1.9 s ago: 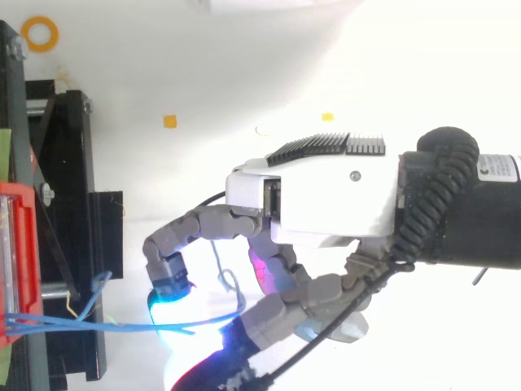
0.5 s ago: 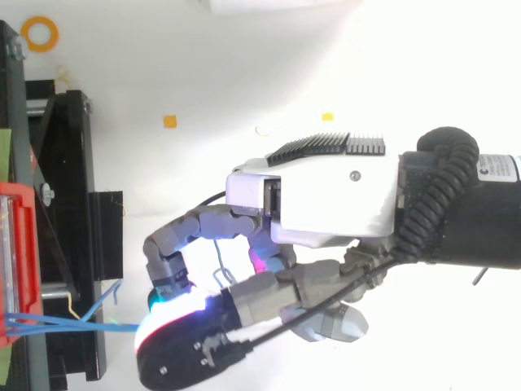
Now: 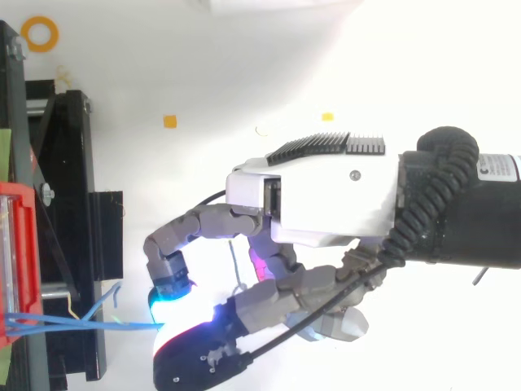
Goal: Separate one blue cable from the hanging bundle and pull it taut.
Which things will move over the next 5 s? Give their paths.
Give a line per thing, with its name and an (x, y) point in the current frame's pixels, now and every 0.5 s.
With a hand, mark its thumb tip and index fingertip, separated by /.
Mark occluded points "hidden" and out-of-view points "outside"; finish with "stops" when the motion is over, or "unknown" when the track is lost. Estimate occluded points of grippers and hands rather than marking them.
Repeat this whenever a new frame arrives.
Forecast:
blue cable: (159, 326) (163, 325) (159, 325) (155, 324) (155, 324) (158, 325) (164, 323) (169, 320) (175, 319) (195, 306) (211, 314)
blue cable: (134, 327) (147, 347) (144, 346) (142, 345) (130, 305) (122, 281) (122, 281) (122, 281) (122, 279) (122, 283) (121, 278)
robot hand: (160, 358)/(168, 340) (189, 384)/(171, 342) (180, 378)/(171, 341) (171, 371)/(171, 340) (161, 355)/(171, 339) (159, 352)/(172, 340) (167, 359)/(174, 339) (176, 354)/(182, 333) (192, 346)/(195, 327) (270, 350)/(273, 332) (304, 360)/(303, 339)

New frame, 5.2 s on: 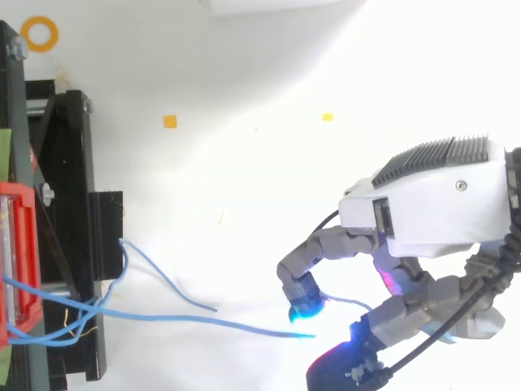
blue cable: (216, 322) (219, 297) (223, 272) (224, 263) (224, 258) (214, 250) (212, 269) (210, 280) (210, 218) (209, 137) (209, 114)
robot hand: (313, 368)/(309, 345) (311, 364)/(308, 343) (310, 361)/(308, 340) (316, 339)/(316, 321) (323, 314)/(327, 297) (317, 342)/(313, 332) (300, 383)/(282, 381) (305, 389)/(275, 388) (301, 324)/(279, 303) (285, 229)/(274, 177) (283, 188)/(271, 128)

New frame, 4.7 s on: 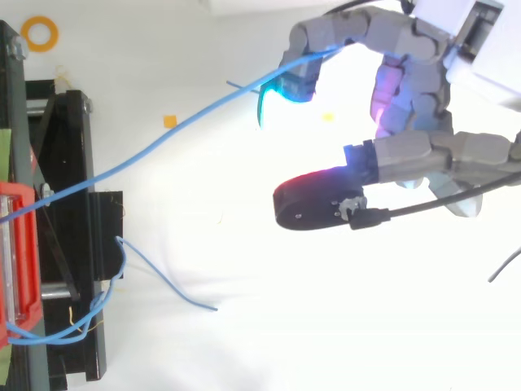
blue cable: (208, 110) (210, 118) (211, 125) (209, 131) (216, 112) (212, 91) (208, 73) (204, 148) (204, 173) (208, 203) (210, 233)
robot hand: (279, 194)/(269, 130) (285, 185)/(272, 127) (286, 182)/(273, 129) (283, 184)/(273, 134) (288, 160)/(283, 109) (277, 112)/(280, 65) (265, 90)/(275, 49) (262, 145)/(263, 93) (262, 177)/(261, 112) (278, 225)/(274, 165) (286, 271)/(278, 215)

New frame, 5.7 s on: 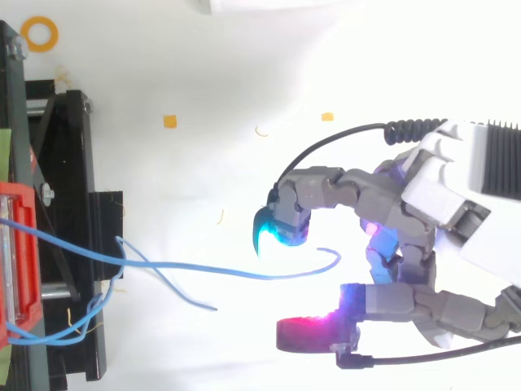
robot hand: (281, 322)/(267, 261) (280, 324)/(266, 263) (279, 331)/(264, 271) (281, 332)/(265, 278) (284, 328)/(268, 277) (284, 329)/(268, 277) (282, 328)/(269, 278) (280, 325)/(269, 279) (279, 320)/(269, 279) (277, 316)/(269, 279) (277, 315)/(269, 279)

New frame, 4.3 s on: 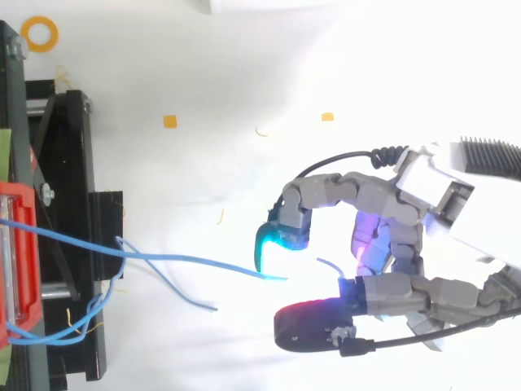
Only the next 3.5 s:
blue cable: (208, 262) (208, 262) (208, 262) (214, 268) (221, 273) (219, 284) (210, 296) (208, 297)
robot hand: (278, 316)/(269, 279) (277, 315)/(269, 279) (277, 314)/(269, 279) (289, 315)/(282, 281) (301, 316)/(295, 283) (297, 329)/(289, 294) (283, 346)/(271, 308) (280, 349)/(267, 310)

